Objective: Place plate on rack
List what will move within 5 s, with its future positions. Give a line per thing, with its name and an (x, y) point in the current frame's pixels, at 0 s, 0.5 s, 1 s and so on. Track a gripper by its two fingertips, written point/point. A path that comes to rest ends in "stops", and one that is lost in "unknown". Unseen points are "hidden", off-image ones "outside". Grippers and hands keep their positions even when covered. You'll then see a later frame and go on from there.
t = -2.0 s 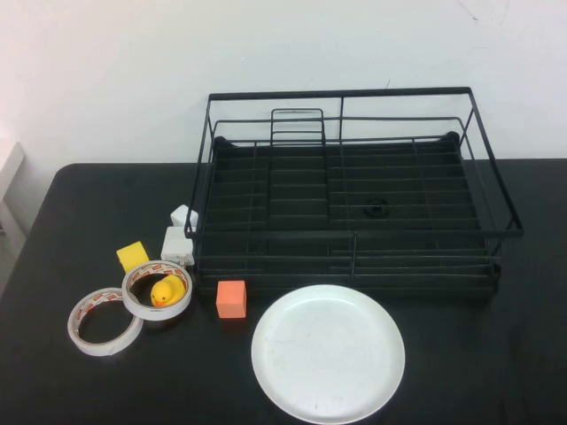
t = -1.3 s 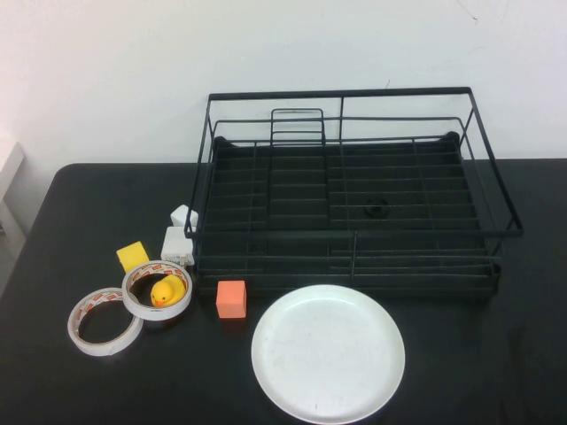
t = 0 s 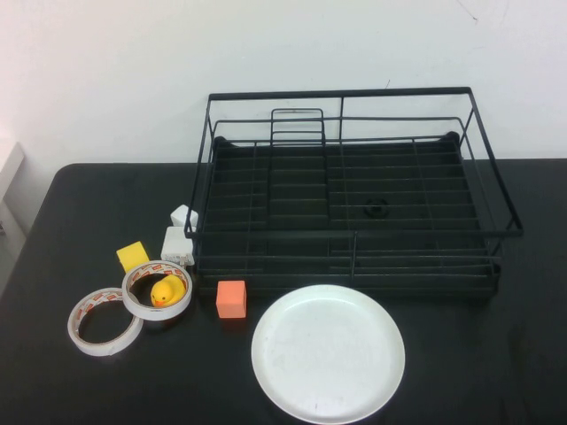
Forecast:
robot's left gripper: outside outside outside outside outside outside outside outside outside outside (10, 378)/(10, 378)

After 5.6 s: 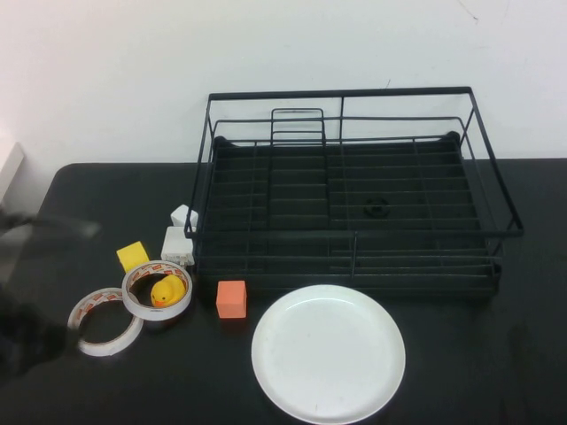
white plate: (328, 354) (328, 354) (328, 354) (328, 354) (328, 354) (328, 354) (336, 368) (343, 381) (357, 370) (380, 323) (404, 291)
robot's left gripper: (53, 347)/(53, 347) (205, 367)/(209, 369) (224, 308)/(225, 309) (204, 336)/(205, 336) (219, 334)/(219, 334) (232, 336)/(275, 338) (240, 344)/(264, 344) (256, 354)/(257, 354) (298, 362)/(298, 362) (317, 330)/(318, 330) (336, 236)/(336, 237)

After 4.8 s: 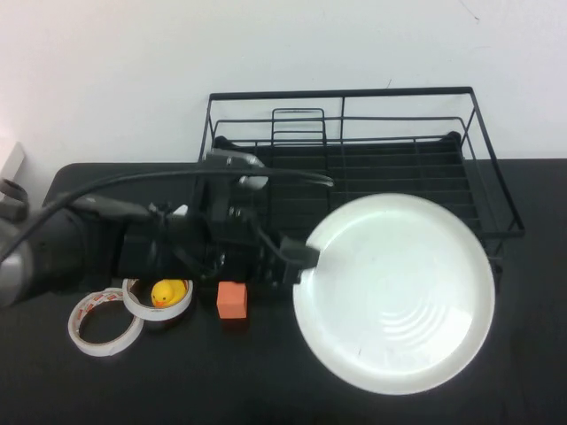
white plate: (394, 294) (418, 286) (443, 279) (454, 208) (432, 95) (375, 49) (326, 58) (298, 87) (296, 106) (299, 120) (307, 149)
robot's left gripper: (316, 261)/(317, 262) (355, 243)/(355, 243) (352, 226)/(353, 227) (292, 185)/(328, 199) (163, 207)/(169, 208) (166, 287)/(166, 287) (180, 336)/(181, 336) stops
robot's right gripper: outside (518, 245)/(557, 225) (462, 277)/(474, 262) (474, 188)/(480, 178) (452, 64)/(454, 49) outside (318, 50)/(320, 40) (314, 72)/(317, 62) (311, 90)/(314, 81) (310, 98)/(314, 85) (312, 72)/(326, 46)

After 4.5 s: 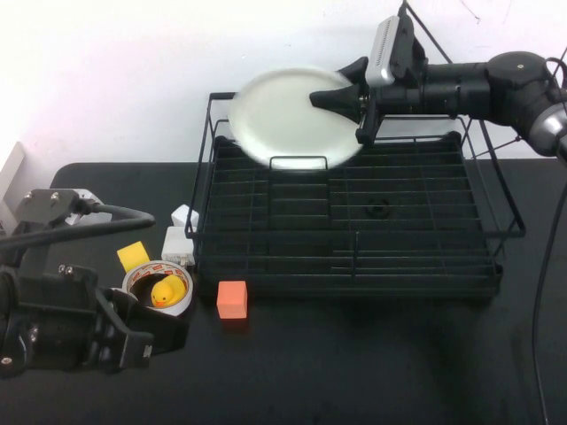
white plate: (299, 120) (307, 149) stops
robot's left gripper: (182, 336)/(182, 336) (180, 335)/(180, 335) (163, 320)/(164, 320) (71, 362)/(71, 363) (47, 394)/(47, 394) outside (51, 377)/(51, 377) (51, 377)/(51, 377) (53, 380)/(53, 380) (67, 396)/(67, 396) (76, 409)/(76, 409)
robot's right gripper: (310, 98)/(314, 85) (312, 72)/(326, 46) outside outside outside outside outside outside outside outside outside

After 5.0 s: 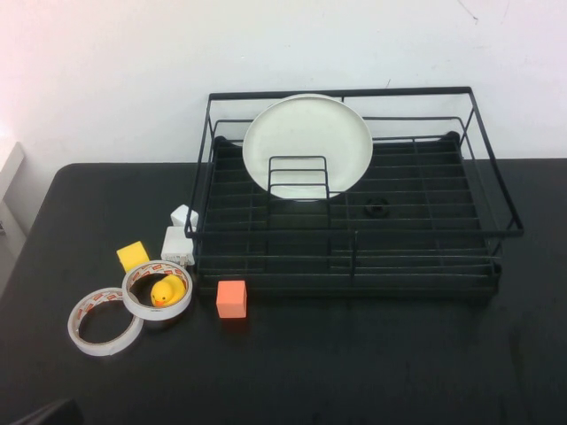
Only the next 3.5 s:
robot's left gripper: (76, 409)/(76, 409) outside outside outside outside outside stops

